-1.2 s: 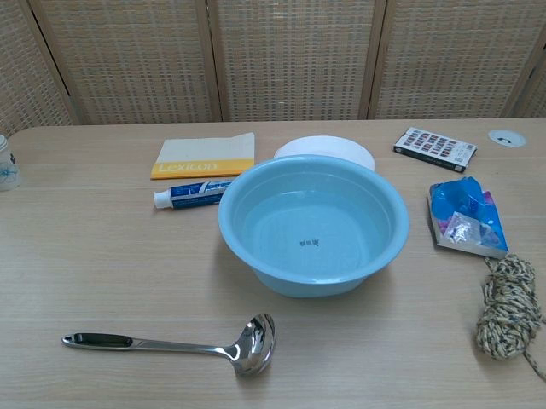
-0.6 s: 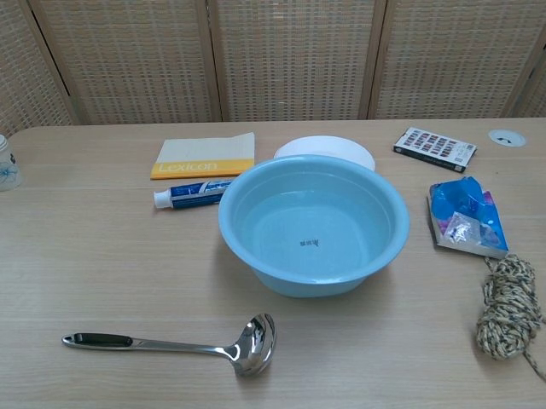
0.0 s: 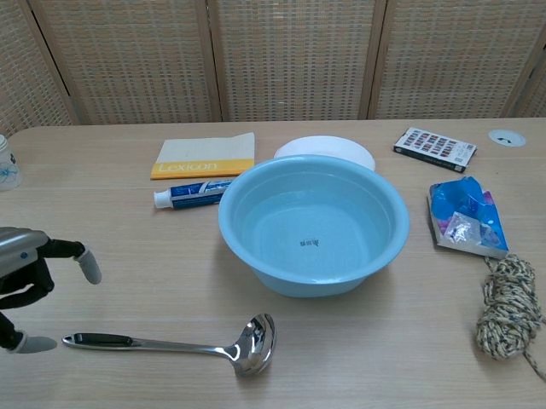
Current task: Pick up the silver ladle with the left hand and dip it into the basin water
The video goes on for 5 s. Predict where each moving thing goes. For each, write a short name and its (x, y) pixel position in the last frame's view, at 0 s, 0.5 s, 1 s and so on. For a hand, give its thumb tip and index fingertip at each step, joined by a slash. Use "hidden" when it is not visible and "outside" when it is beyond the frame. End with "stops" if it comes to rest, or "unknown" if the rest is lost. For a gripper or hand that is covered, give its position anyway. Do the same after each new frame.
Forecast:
silver ladle with black handle: (177, 346) (177, 346) (177, 346) (177, 346) (178, 346) (176, 346) (156, 328) (144, 276) (196, 198) (270, 172) (280, 190)
five-fingered robot hand: (55, 343)/(96, 281) (106, 341)/(129, 312) (113, 349)/(131, 327) (116, 352)/(131, 335) (122, 352)/(134, 337) (125, 351)/(134, 337) (99, 326)/(108, 312) (77, 266)/(89, 252) (127, 181)/(140, 169) (217, 148)/(227, 139) (237, 162)/(247, 154)

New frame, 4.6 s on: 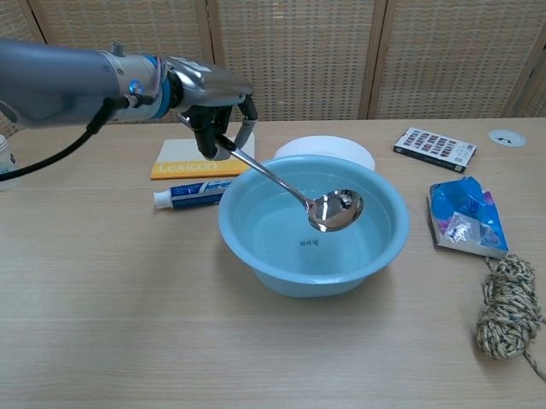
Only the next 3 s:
silver ladle with black handle: (276, 179) (281, 193) (286, 201) (292, 202) (297, 205) (298, 199) (290, 176)
five-fingered robot hand: (229, 155)/(238, 147) (239, 164)/(249, 156) (249, 168)/(259, 160) (256, 170)/(265, 162) (257, 172)/(266, 163) (252, 162)/(262, 154) (244, 139)/(254, 130)

